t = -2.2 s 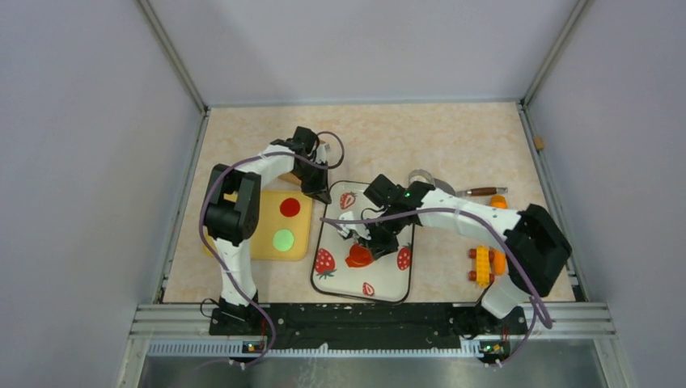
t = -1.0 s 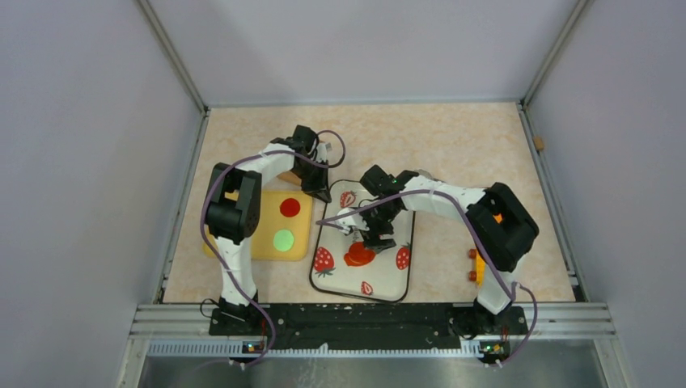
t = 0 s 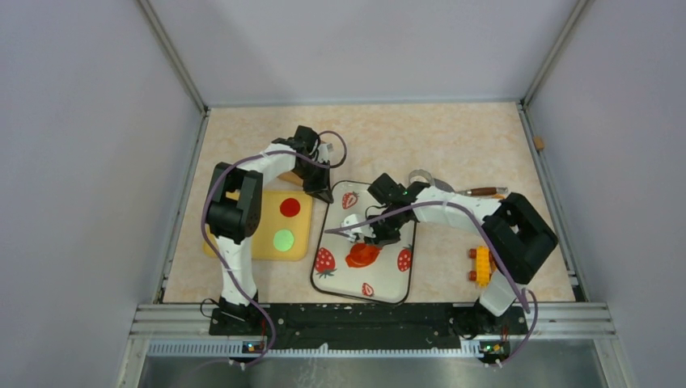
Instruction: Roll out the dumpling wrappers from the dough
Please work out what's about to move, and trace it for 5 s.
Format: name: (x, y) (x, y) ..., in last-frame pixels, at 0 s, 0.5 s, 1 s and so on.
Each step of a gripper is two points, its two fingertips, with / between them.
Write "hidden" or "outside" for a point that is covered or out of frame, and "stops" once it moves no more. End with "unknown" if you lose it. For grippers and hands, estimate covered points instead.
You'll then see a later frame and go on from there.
orange dough scrap: (362, 255) (362, 241) (362, 226) (386, 214) stops
robot's left gripper: (331, 201)/(332, 201) (332, 199)/(332, 199) (332, 199)/(333, 199) (332, 186)/(343, 184) (359, 186)/(366, 180) (348, 188)/(358, 186) (309, 153)/(325, 160) (286, 173)/(311, 182) (301, 179)/(322, 190) stops
robot's right gripper: (377, 246)/(375, 242) (373, 251)/(372, 247) (373, 223)/(372, 219) (383, 220)/(386, 201) (375, 213)/(383, 202) (382, 201)/(393, 195) (446, 163)/(470, 153) (466, 208)/(498, 199) (471, 203)/(493, 184) (485, 182)/(494, 164) (474, 203)/(475, 192)

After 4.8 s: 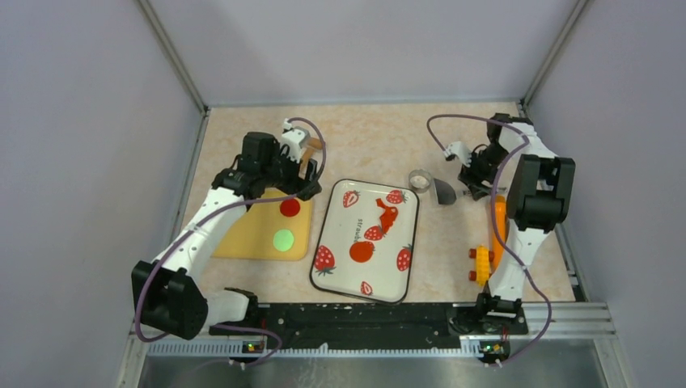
metal spatula with wooden handle: (465, 193) (463, 192) (425, 177) (393, 172) (383, 171) (373, 166) (370, 163) (369, 161) (369, 164) (373, 176) (379, 187)
robot's left gripper: (299, 178)/(321, 189) (303, 177)/(323, 187) (329, 165)/(348, 174) (348, 154)/(365, 159) (363, 160)/(363, 160) (344, 157)/(344, 157) (347, 155)/(347, 155) (347, 156)/(347, 156) (346, 156)/(346, 156) (330, 152)/(343, 160) (383, 178)/(383, 200)
robot's right gripper: (474, 200)/(477, 185) (474, 196)/(474, 195) (441, 179)/(441, 176) (397, 178)/(398, 174) (395, 179)/(396, 175) (401, 146)/(414, 144) (391, 157)/(398, 163) (389, 158)/(394, 164) (388, 164)/(390, 165) (393, 177)/(396, 178) (398, 185)/(400, 185)

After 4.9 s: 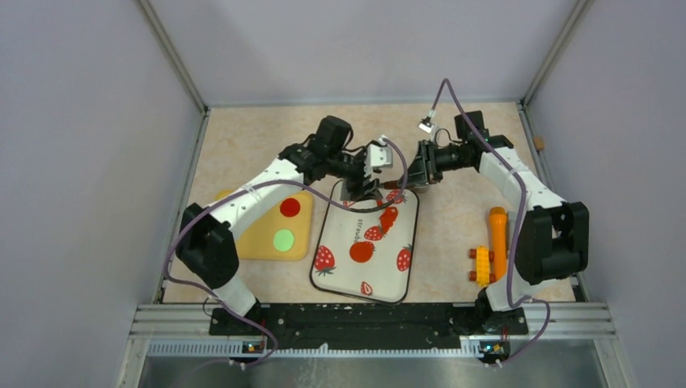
strawberry-print tray: (364, 241) (364, 241) (364, 241) (364, 241) (364, 241) (364, 241) (364, 241) (365, 236) (367, 228) stops
orange dough disc: (361, 252) (361, 252) (361, 252) (361, 252) (361, 252) (361, 252) (361, 252) (363, 246) (364, 239) (366, 234) (366, 234)
orange dough scrap: (387, 215) (387, 215) (387, 215) (387, 215) (387, 215) (387, 215) (387, 215) (385, 210) (382, 202) (379, 196) (379, 196)
metal spatula with wooden handle: (379, 187) (379, 190) (380, 194) (383, 199) (382, 199) (411, 190) (421, 195) (420, 203) (417, 212) (414, 218) (411, 220)
robot's left gripper: (381, 174)/(382, 197) (390, 192)/(390, 198) (390, 194)/(391, 199) (393, 200)/(394, 204) (393, 199)/(394, 204) (351, 190)/(361, 202) (326, 203)/(338, 206) (329, 205)/(329, 205) (324, 202)/(324, 202) stops
robot's right gripper: (398, 185)/(400, 185) (399, 186)/(401, 187) (397, 183)/(404, 186) (398, 181)/(405, 184) (401, 184)/(404, 185) (430, 180)/(434, 181) (439, 186)/(443, 185) (432, 198)/(436, 198) (430, 203)/(434, 202) (429, 205)/(433, 204) (426, 210)/(430, 209)

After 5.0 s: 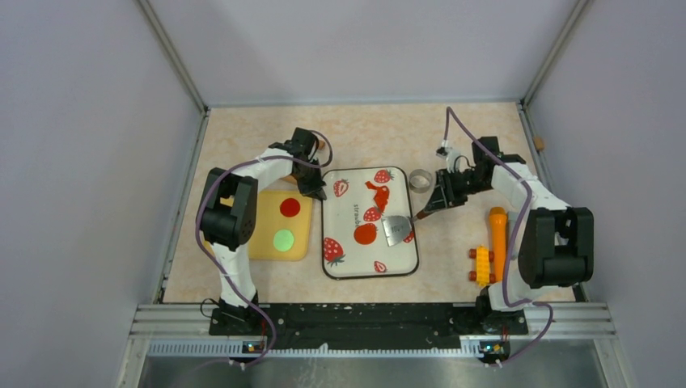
orange dough disc: (366, 234) (365, 234) (364, 234) (362, 233) (363, 233) (363, 233) (365, 232) (362, 233) (358, 231) (354, 215) (351, 205)
metal spatula with wooden handle: (411, 220) (404, 221) (397, 222) (392, 222) (390, 221) (388, 220) (390, 219) (387, 219) (383, 217) (379, 202) (376, 193)
robot's left gripper: (324, 198)/(324, 198) (325, 197)/(325, 197) (324, 196)/(324, 196) (324, 196)/(324, 196) (324, 196)/(324, 196) (325, 196)/(325, 196) (328, 194)/(328, 194) (328, 194)/(328, 194) (324, 178)/(337, 176) (245, 167)/(262, 167) (198, 225)/(211, 223)
robot's right gripper: (426, 210)/(430, 210) (418, 212)/(422, 211) (413, 211)/(416, 210) (406, 213)/(410, 211) (404, 208)/(407, 207) (402, 207)/(406, 206) (407, 207)/(411, 206) (399, 208)/(402, 206) (396, 207)/(399, 206) (395, 185)/(399, 184) (394, 179)/(398, 178)

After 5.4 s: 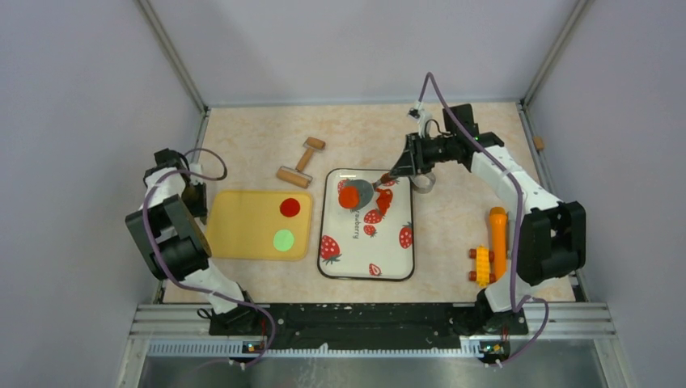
green dough disc: (283, 240) (283, 240) (291, 239) (294, 239) stops
orange dough disc: (348, 197) (335, 197) (313, 202) (295, 207) (279, 213) (267, 215) (264, 208) (261, 207) (262, 211) (263, 216) (264, 218)
metal spatula with wooden handle: (373, 185) (361, 183) (336, 186) (316, 191) (297, 197) (284, 199) (277, 193) (271, 191) (269, 191) (267, 191) (306, 184)
robot's left gripper: (197, 224)/(205, 222) (209, 225)/(212, 225) (214, 234)/(214, 234) (214, 242)/(214, 242) stops
robot's right gripper: (390, 174)/(393, 173) (374, 174)/(378, 172) (345, 177)/(348, 175) (313, 180)/(318, 177) (293, 183)/(298, 181) (292, 184)/(297, 181) (279, 180)/(283, 174) (273, 184)/(278, 178) (280, 193)/(284, 189) (267, 188)/(271, 181) (267, 171)/(270, 164)

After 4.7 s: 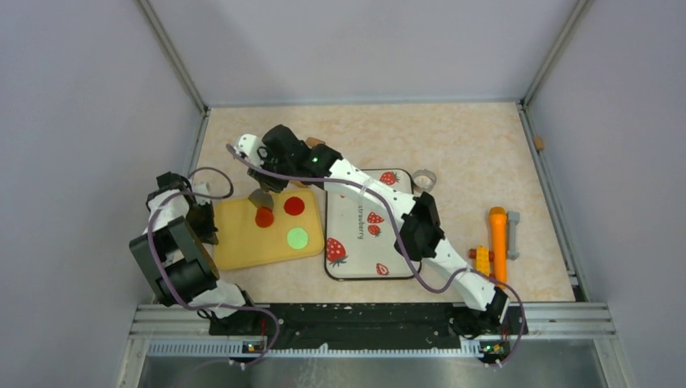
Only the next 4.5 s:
metal spatula with wooden handle: (266, 191) (333, 180) (401, 169) (450, 186) (456, 218) (456, 222) (458, 221) stops
robot's left gripper: (218, 242)/(218, 242) (218, 242)/(218, 242) (206, 223)/(216, 220) (263, 184)/(273, 187) (273, 182)/(283, 185) (273, 186)/(283, 189) (273, 185)/(283, 189) (274, 187)/(284, 190) (273, 188)/(285, 191) (257, 188)/(277, 189)
robot's right gripper: (264, 184)/(266, 177) (267, 168)/(270, 160) (335, 107)/(341, 100) (471, 171)/(478, 169) (462, 209)/(467, 206) (461, 209)/(467, 205) (470, 211)/(483, 202) (472, 209)/(487, 200) (469, 208)/(495, 195) (471, 187)/(500, 175)

